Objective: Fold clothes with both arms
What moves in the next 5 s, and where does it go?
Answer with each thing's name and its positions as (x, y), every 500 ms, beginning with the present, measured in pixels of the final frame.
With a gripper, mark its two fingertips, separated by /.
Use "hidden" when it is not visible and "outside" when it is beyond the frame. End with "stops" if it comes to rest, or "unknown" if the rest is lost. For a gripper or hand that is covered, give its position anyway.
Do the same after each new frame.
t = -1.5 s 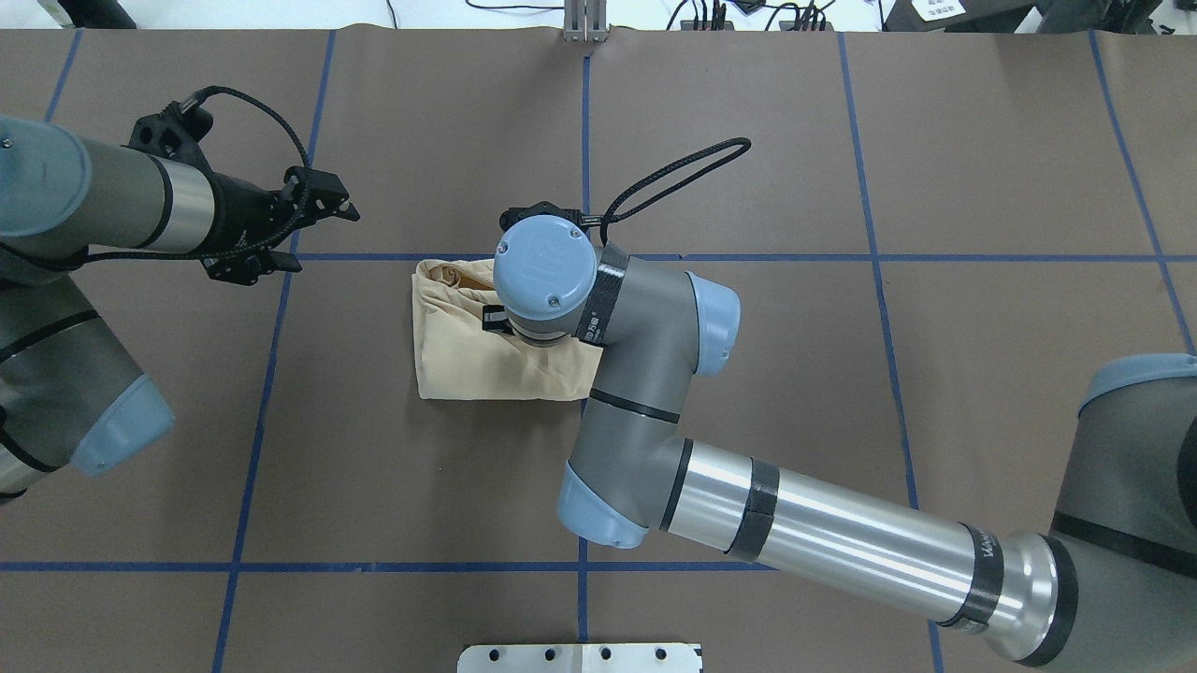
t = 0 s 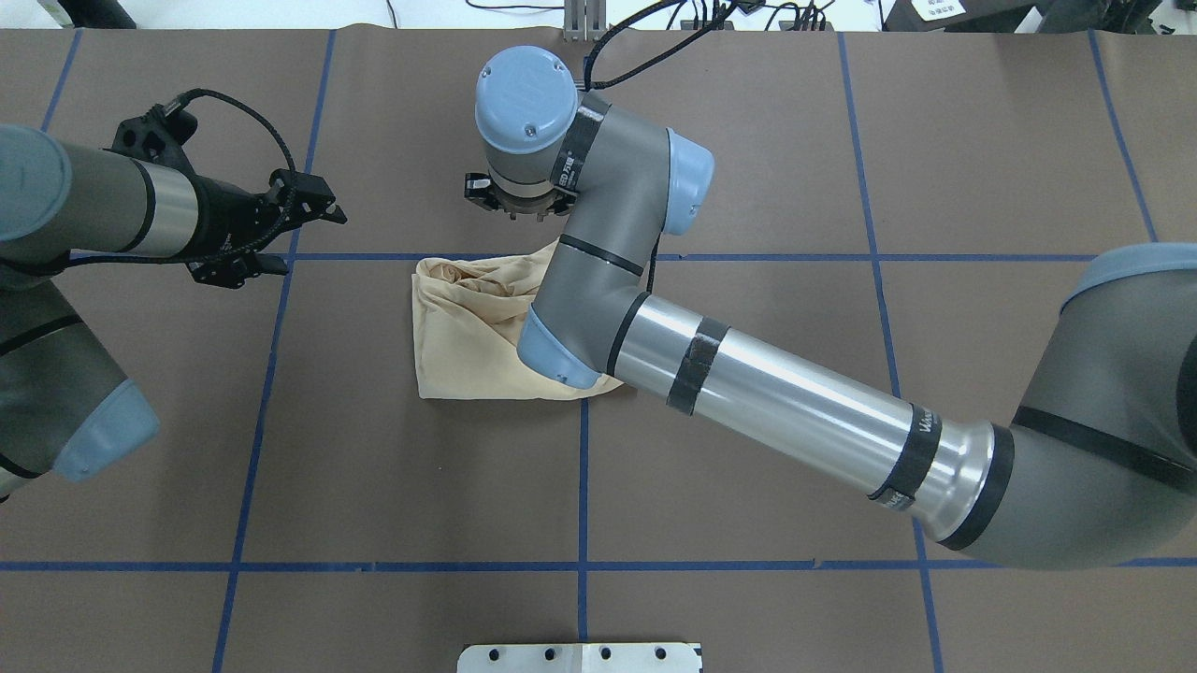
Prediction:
robot's left gripper: (288, 264)/(341, 218) (280, 256)/(333, 211) (276, 255)/(330, 210) (268, 260)/(322, 216) (262, 255)/(316, 211) (212, 222)/(274, 193) (126, 174)/(193, 157) (58, 156)/(131, 151) outside/(71, 169) outside outside
robot's right gripper: (519, 214)/(541, 215) (489, 293)/(511, 292) (487, 330)/(505, 327) (488, 282)/(500, 280) (515, 227)/(527, 226) (568, 181)/(625, 175) (741, 178)/(812, 175) (868, 169)/(942, 173) (972, 172)/(1048, 168) (1102, 205)/(1175, 195) outside

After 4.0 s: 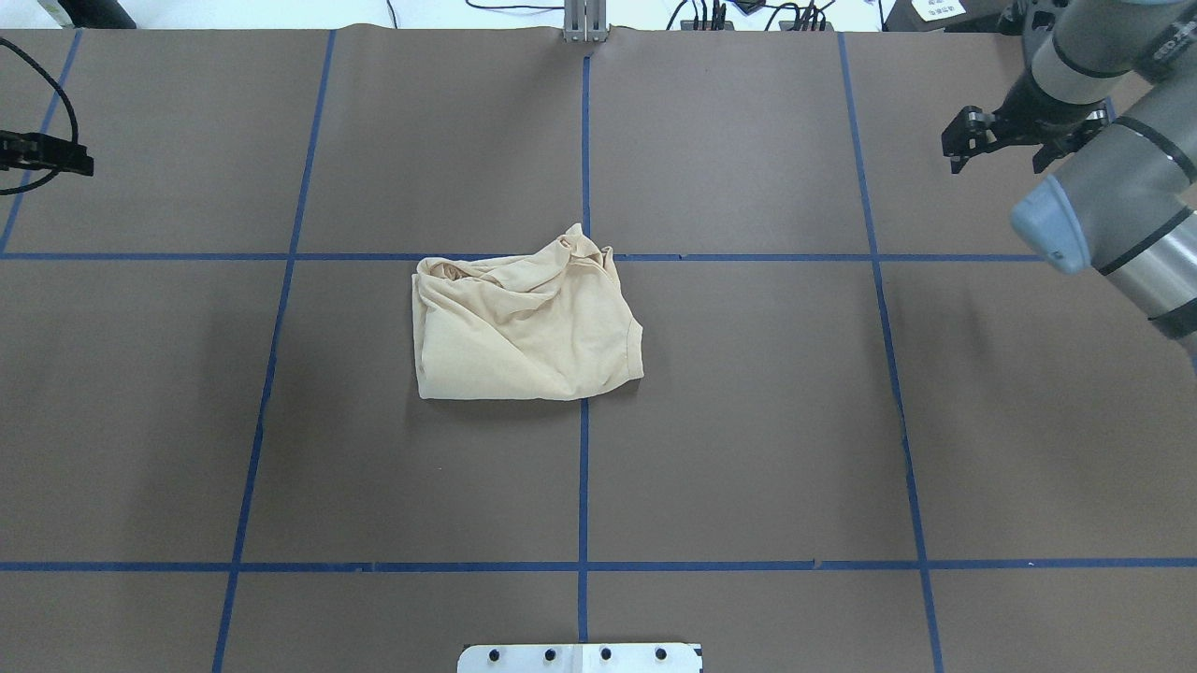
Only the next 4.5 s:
robot's left gripper: outside/(73, 169) outside outside outside outside outside outside outside stops
robot's right gripper: (971, 171)/(1047, 168) (1100, 205)/(1173, 195) outside outside outside outside outside outside stops

